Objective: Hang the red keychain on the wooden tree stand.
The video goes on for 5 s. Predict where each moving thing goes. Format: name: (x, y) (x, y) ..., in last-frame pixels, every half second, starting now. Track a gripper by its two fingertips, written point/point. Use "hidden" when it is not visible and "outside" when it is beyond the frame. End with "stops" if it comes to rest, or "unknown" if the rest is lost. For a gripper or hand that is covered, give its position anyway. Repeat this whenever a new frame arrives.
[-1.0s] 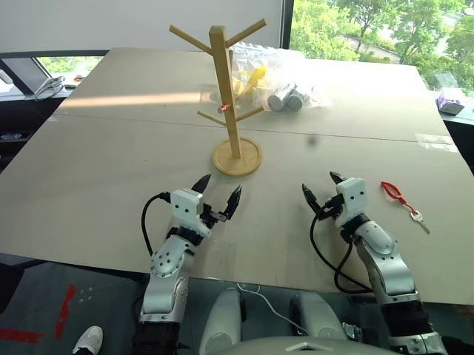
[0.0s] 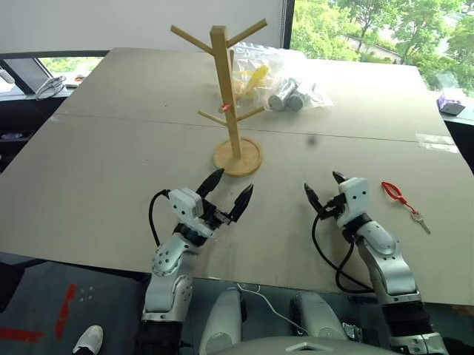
red keychain with key: (404, 203) (404, 203) (404, 203) (404, 203) (404, 203) (404, 203) (404, 203) (404, 203) (404, 201) (398, 189) (330, 149)
left gripper: (224, 169)/(253, 184) (270, 147)/(296, 182) (283, 171)/(300, 211) (281, 178)/(298, 218) (278, 178)/(294, 218) (276, 180)/(293, 220) (276, 180)/(293, 220) (275, 183)/(291, 223) (275, 183)/(291, 223) (274, 183)/(290, 221) (250, 171)/(274, 197)
right gripper: (304, 183)/(333, 172) (362, 175)/(396, 175) (407, 197)/(441, 193) (387, 199)/(415, 192) (384, 201)/(412, 195) (383, 200)/(410, 194) (381, 200)/(410, 193) (381, 200)/(409, 192) (393, 197)/(398, 195) (392, 186)/(396, 183) (327, 141)/(332, 138)

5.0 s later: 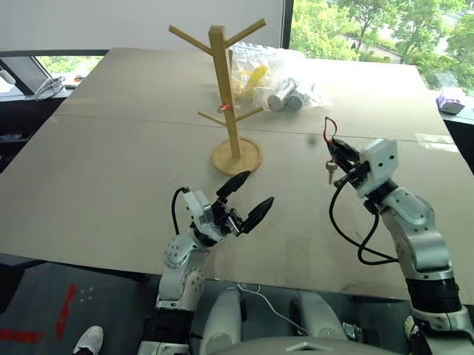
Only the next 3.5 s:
red keychain with key: (330, 149) (308, 128) (274, 137) (253, 139) (238, 136) (236, 130) (236, 127) (234, 126)
left gripper: (250, 171)/(274, 197) (227, 168)/(256, 186) (213, 162)/(246, 177) (213, 160)/(248, 177) (212, 160)/(247, 176) (204, 160)/(239, 172) (190, 160)/(226, 167) (179, 164)/(214, 163)
right gripper: (327, 141)/(332, 138) (303, 124)/(308, 120) (271, 132)/(275, 126) (250, 136)/(253, 130) (235, 133)/(238, 126) (253, 138)/(263, 130) (288, 152)/(309, 142) (317, 166)/(347, 155)

